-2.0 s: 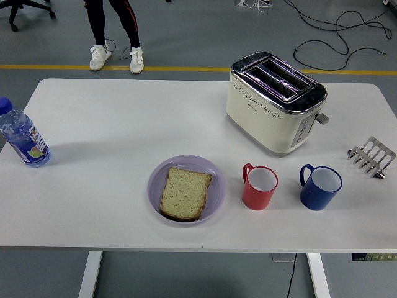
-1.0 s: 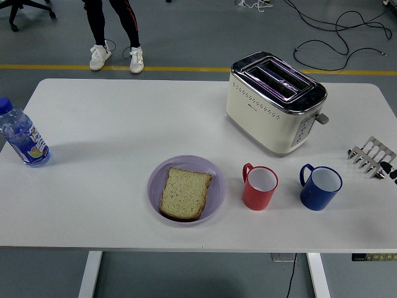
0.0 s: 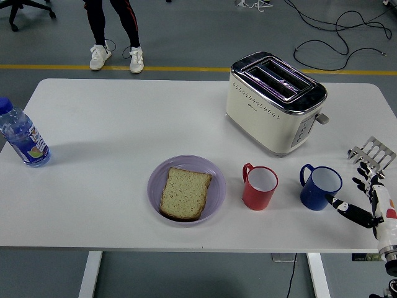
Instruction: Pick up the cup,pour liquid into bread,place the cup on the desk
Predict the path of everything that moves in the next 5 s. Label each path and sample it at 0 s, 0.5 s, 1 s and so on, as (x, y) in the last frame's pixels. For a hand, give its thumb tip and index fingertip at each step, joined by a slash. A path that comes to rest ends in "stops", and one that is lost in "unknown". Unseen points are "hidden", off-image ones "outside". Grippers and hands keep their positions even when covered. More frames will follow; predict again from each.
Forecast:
blue mug: (320, 188) (320, 188) (320, 188) (320, 188) (320, 188) (323, 186) (334, 179) (343, 158) (341, 125) (317, 114) (293, 106)
black and white robot hand: (327, 196)/(362, 163) (314, 197)/(348, 165) (304, 194)/(338, 163) (302, 190)/(335, 162) (300, 190)/(334, 163) (306, 189)/(337, 166) (319, 178)/(350, 165) (327, 159)/(360, 145) (323, 128)/(362, 111) (298, 122)/(335, 95) (275, 118)/(308, 84)

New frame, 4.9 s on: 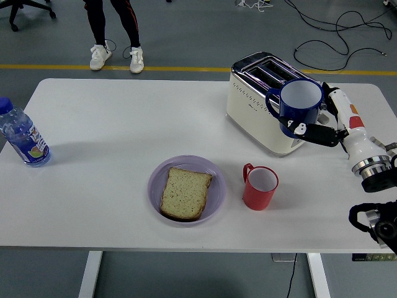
blue mug: (298, 107) (271, 98) (247, 94) (231, 93) (216, 115) (205, 129) (201, 129) (199, 125) (200, 122) (213, 112) (257, 101)
black and white robot hand: (280, 119)/(313, 86) (254, 115)/(285, 77) (232, 114)/(256, 71) (222, 115)/(228, 72) (217, 132)/(202, 97) (209, 143)/(186, 115) (206, 142)/(181, 116) (204, 139)/(180, 112) (201, 139)/(184, 106) (207, 132)/(210, 90) (245, 113)/(269, 80)

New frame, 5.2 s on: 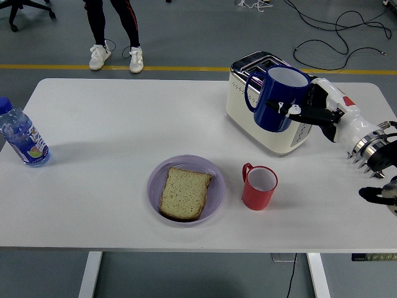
blue mug: (280, 98) (321, 97) (345, 113) (347, 137) (352, 145) (351, 152) (346, 162) (340, 174) (336, 178) (338, 181) (337, 183)
black and white robot hand: (267, 102)/(298, 79) (309, 99)/(343, 84) (331, 116)/(365, 100) (332, 141)/(365, 122) (337, 149)/(370, 132) (336, 155)/(369, 139) (330, 165)/(362, 149) (324, 177)/(356, 161) (321, 181)/(353, 165) (322, 183)/(354, 168) (321, 186)/(353, 169)

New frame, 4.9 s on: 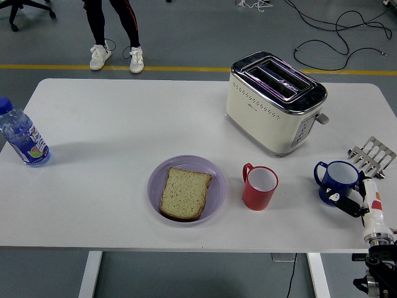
blue mug: (338, 183) (334, 184) (331, 179) (331, 182) stops
black and white robot hand: (322, 186)/(354, 169) (317, 187)/(349, 169) (315, 181)/(339, 157) (314, 185)/(348, 154) (315, 187)/(349, 150) (313, 182)/(347, 146) (315, 179)/(350, 143) (315, 178)/(353, 142) (318, 170)/(358, 135) (324, 144)/(368, 108) (368, 113)/(365, 71)

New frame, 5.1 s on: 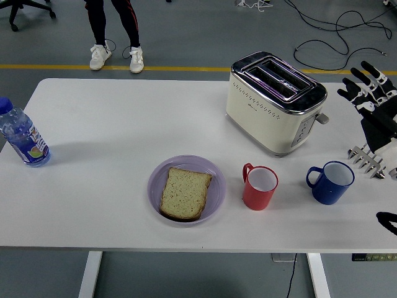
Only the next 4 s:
black and white robot hand: (381, 107)/(363, 63) (396, 106)/(389, 64) (396, 121)/(396, 80) (396, 138)/(396, 99) (396, 147)/(396, 107) (396, 150)/(396, 111) (396, 152)/(396, 113) (396, 154)/(396, 115) (396, 155)/(396, 117)

